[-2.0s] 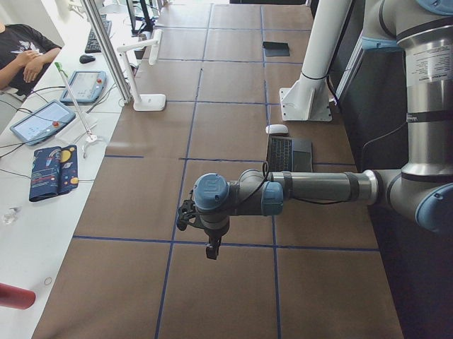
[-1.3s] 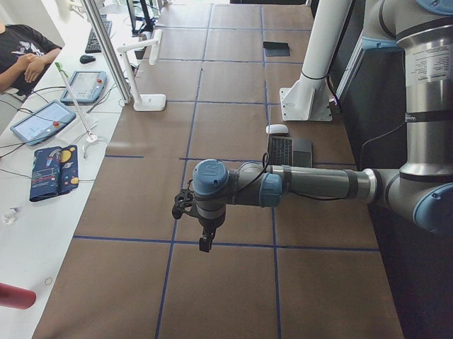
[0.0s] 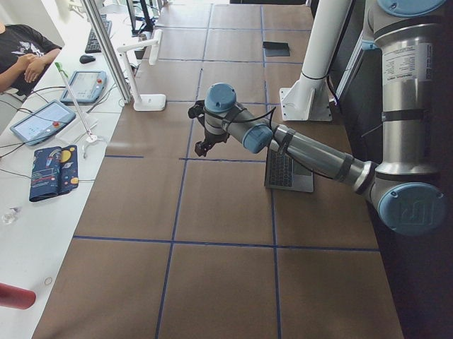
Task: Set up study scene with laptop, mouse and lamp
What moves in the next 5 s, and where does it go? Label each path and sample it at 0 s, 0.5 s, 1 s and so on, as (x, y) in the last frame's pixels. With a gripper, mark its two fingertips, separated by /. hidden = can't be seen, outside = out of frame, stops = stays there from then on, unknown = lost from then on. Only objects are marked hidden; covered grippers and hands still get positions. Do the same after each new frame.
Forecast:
grey laptop: (287, 162) (287, 162) (287, 162) (287, 162) (287, 162) (288, 160) (279, 160) (263, 155) (246, 148) (226, 139) (209, 127)
robot's left gripper: (204, 157)/(222, 144) (230, 130)/(250, 122) (251, 123)/(271, 117) (256, 128)/(276, 123) (259, 133)/(276, 129) (262, 134)/(266, 133) (252, 134)/(253, 134) (243, 130)/(245, 130) (227, 116)/(228, 116) (205, 104)/(206, 105) (187, 92)/(189, 92)

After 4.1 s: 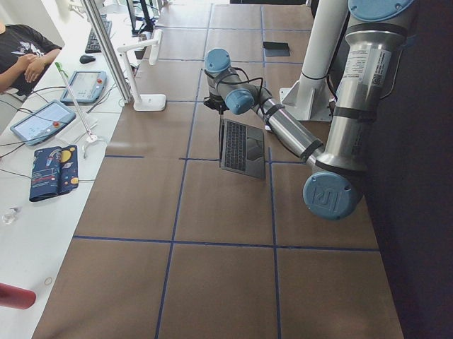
grey laptop: (241, 146) (219, 136) (205, 124) (196, 115) (191, 111) (187, 108) stops
robot's left gripper: (220, 113)/(222, 113) (199, 101)/(200, 101) (184, 89)/(185, 89) (175, 81)/(176, 81) (172, 78)/(173, 78) (169, 77)/(172, 77) (168, 77)/(175, 77) (177, 86)/(185, 87) (180, 96)/(191, 98) (179, 117)/(192, 119) (180, 138)/(202, 137)

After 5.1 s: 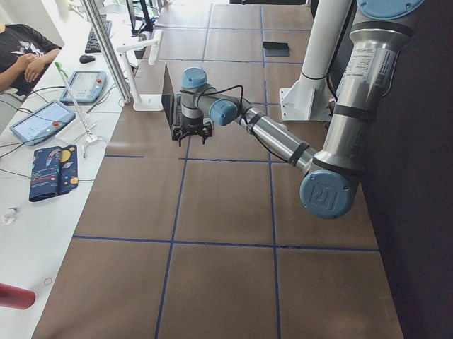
robot's left gripper: (181, 146)/(202, 143) (179, 182)/(199, 172) (194, 205)/(209, 188) (199, 208)/(213, 190) (199, 207)/(213, 189) stops
robot's right gripper: (245, 5)/outside (244, 4)/outside (243, 5)/(241, 0) (248, 12)/(247, 7) (256, 19)/(254, 16) (260, 33)/(259, 28) (265, 41)/(265, 36) (269, 43)/(269, 39) stops

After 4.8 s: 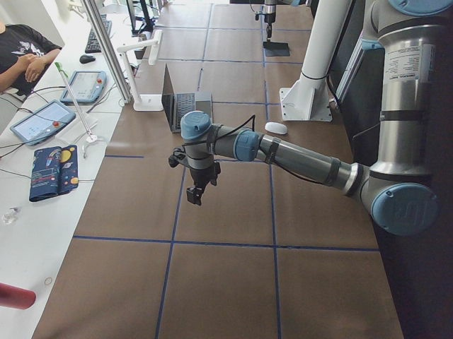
black mouse pad: (277, 49) (277, 49) (273, 49) (269, 49) (262, 52) (243, 60) (222, 69) (204, 77) (197, 80) (194, 80) (193, 81)
robot's right gripper: (270, 43)/(269, 41) (270, 44)/(270, 41) (270, 44)/(269, 43) (267, 43)/(267, 43) (256, 45)/(256, 45) (239, 52)/(239, 52) (218, 60)/(218, 60) (199, 68)/(199, 68) (190, 74)/(190, 74) (191, 72)/(191, 72) (192, 67)/(195, 64)

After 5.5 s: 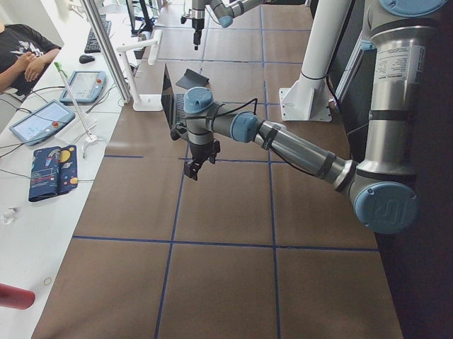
robot's left gripper: (196, 179)/(212, 164) (209, 163)/(223, 149) (220, 151)/(230, 136) (233, 143)/(241, 129) (252, 137)/(258, 124) (268, 134)/(272, 122) (278, 134)/(282, 122) (279, 134)/(283, 122) (279, 134)/(283, 122) (278, 133)/(281, 125) (275, 129)/(277, 121)
robot's right gripper: (198, 52)/(200, 46) (212, 36)/(212, 30) (227, 22)/(225, 16) (237, 6)/(235, 0) (239, 5)/outside stops

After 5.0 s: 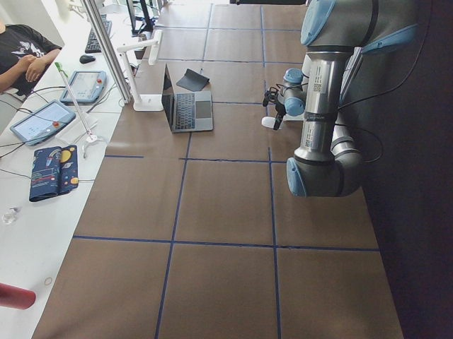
white mouse: (273, 123) (256, 111) (239, 99) (224, 89) (210, 80) (201, 75) (201, 76) stops
robot's left gripper: (275, 129)/(278, 121) (263, 120)/(266, 112) (244, 106)/(247, 98) (225, 93)/(227, 87) (210, 83)/(212, 77) (205, 81)/(205, 74) (204, 78)/(204, 70) (208, 74)/(209, 64) (212, 71)/(214, 61) (216, 77)/(220, 68) (222, 93)/(229, 83)

